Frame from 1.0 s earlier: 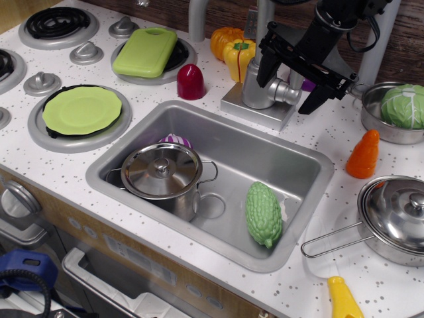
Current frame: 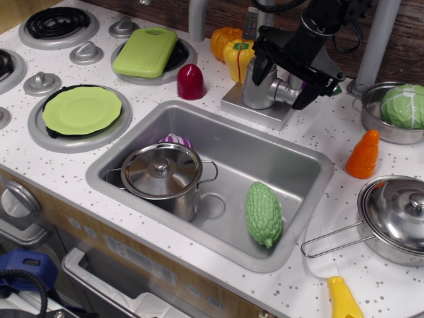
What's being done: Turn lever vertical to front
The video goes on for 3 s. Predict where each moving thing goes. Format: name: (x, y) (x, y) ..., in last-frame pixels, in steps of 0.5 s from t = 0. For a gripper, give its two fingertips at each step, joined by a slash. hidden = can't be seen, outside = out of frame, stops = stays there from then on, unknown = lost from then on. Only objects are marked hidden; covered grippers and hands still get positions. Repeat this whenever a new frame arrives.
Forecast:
silver faucet lever: (297, 75) (297, 75) (297, 75) (295, 80) (288, 98) hidden hidden
black robot gripper: (256, 84)/(295, 109) (273, 60)/(310, 83) (285, 64)/(309, 78) (283, 73)/(305, 84) (268, 109)/(290, 116) (263, 138)/(274, 142) (254, 128)/(268, 134)

